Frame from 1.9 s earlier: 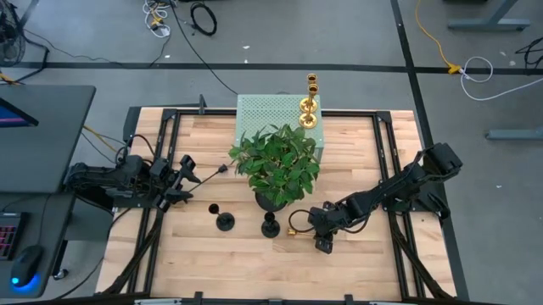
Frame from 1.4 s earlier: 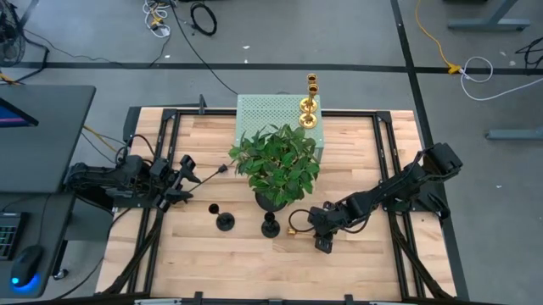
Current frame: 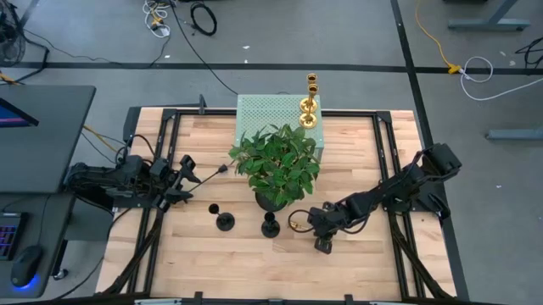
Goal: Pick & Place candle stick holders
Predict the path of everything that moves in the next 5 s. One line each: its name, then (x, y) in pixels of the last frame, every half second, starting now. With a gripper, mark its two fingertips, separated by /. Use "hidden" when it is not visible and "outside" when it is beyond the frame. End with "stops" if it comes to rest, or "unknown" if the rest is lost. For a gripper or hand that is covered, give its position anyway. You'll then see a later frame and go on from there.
gold candlestick holder: (313, 227) (320, 217) (328, 202) (331, 187) (331, 165) (333, 154) (328, 144) (324, 137) (321, 131) (316, 127) (312, 125)
robot's right gripper: (315, 235)/(315, 235) (320, 222)/(320, 222) (322, 201)/(322, 201) (322, 184)/(322, 184) (328, 164)/(328, 164) (327, 156)/(328, 156) (323, 144)/(323, 144) (319, 138)/(319, 138) (314, 132)/(314, 131) (311, 129)/(311, 129) (307, 127)/(307, 127)

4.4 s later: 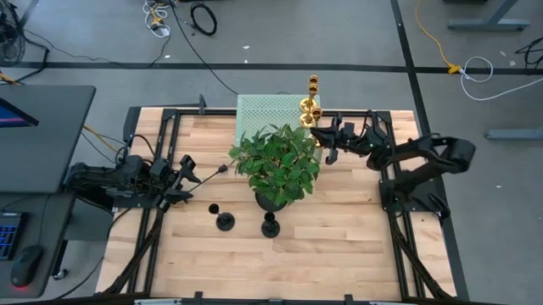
robot's right gripper: (310, 130)/(310, 130) (309, 128)/(309, 128) (303, 129)/(303, 128) (302, 127)/(302, 127) (301, 128)/(301, 127) (300, 128)/(300, 127) (300, 131)/(300, 130) (303, 131)/(303, 129) (303, 132)/(304, 128) (307, 133)/(308, 127) (321, 137)/(323, 131)

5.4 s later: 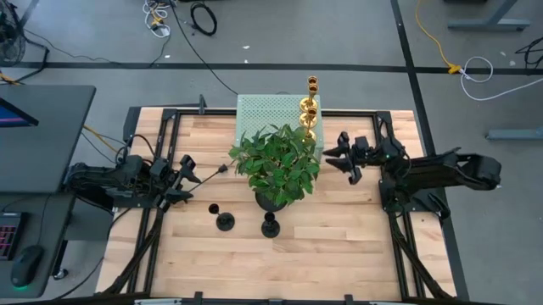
tall black candlestick holder: (202, 184) (202, 184) (202, 184) (202, 184) (202, 184) (202, 184) (202, 184) (202, 184) (202, 182) (201, 178) (200, 172)
robot's left gripper: (202, 183)/(195, 195) (202, 183)/(195, 195) (204, 172)/(199, 184) (203, 159)/(207, 166) (193, 172)/(199, 177) (190, 178)/(197, 182) (194, 181)/(201, 186) (194, 183)/(201, 187) (198, 185)/(198, 185) (198, 182)/(198, 182) (200, 175)/(200, 175)
robot's right gripper: (325, 159)/(323, 153) (325, 179)/(322, 173) (329, 194)/(324, 190) (329, 200)/(324, 196) stops

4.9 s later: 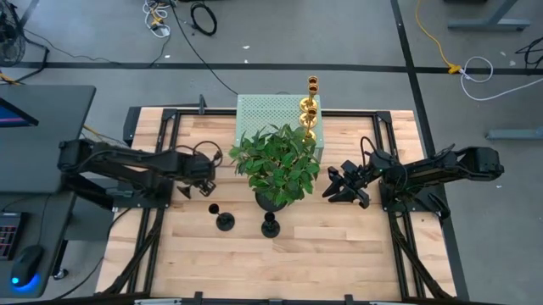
tall black candlestick holder: (200, 175) (200, 162) (202, 149) (206, 136) (210, 118) (219, 104) (234, 94) (245, 89) stops
robot's left gripper: (199, 177)/(199, 177) (201, 164)/(201, 164) (204, 148)/(204, 148) (211, 136)/(211, 136) (215, 118)/(215, 118) (227, 103)/(227, 103) (241, 95)/(241, 95) (251, 90)/(251, 90) stops

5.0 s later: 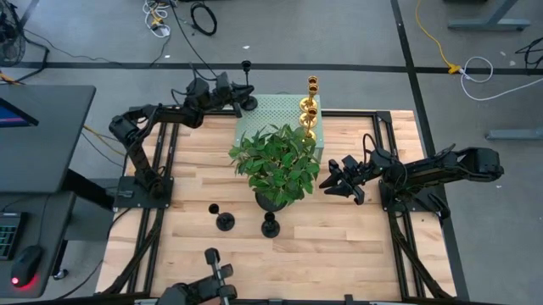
robot's left gripper: (253, 88)/(253, 89) (252, 87)/(253, 90) (249, 84)/(253, 91) (250, 86)/(252, 93) (247, 87)/(249, 94) (236, 98)/(238, 105) (223, 126)/(224, 134) (219, 152)/(220, 161) (212, 180)/(213, 188) (211, 198)/(211, 206) (218, 210)/(217, 218)

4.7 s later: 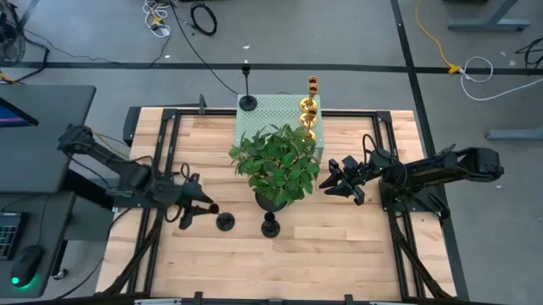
shorter black candlestick holder: (221, 217) (221, 217) (221, 217) (221, 217) (221, 217) (222, 216) (222, 208) (217, 178) (219, 148) (222, 123) (232, 110)
robot's left gripper: (213, 204)/(212, 212) (220, 212)/(220, 220) (224, 211)/(223, 220) (224, 212)/(224, 220) (224, 214)/(224, 218) (225, 215)/(225, 215) (225, 207)/(225, 207) (220, 172)/(220, 172) (220, 138)/(220, 138) (222, 116)/(222, 116) (237, 107)/(237, 107)

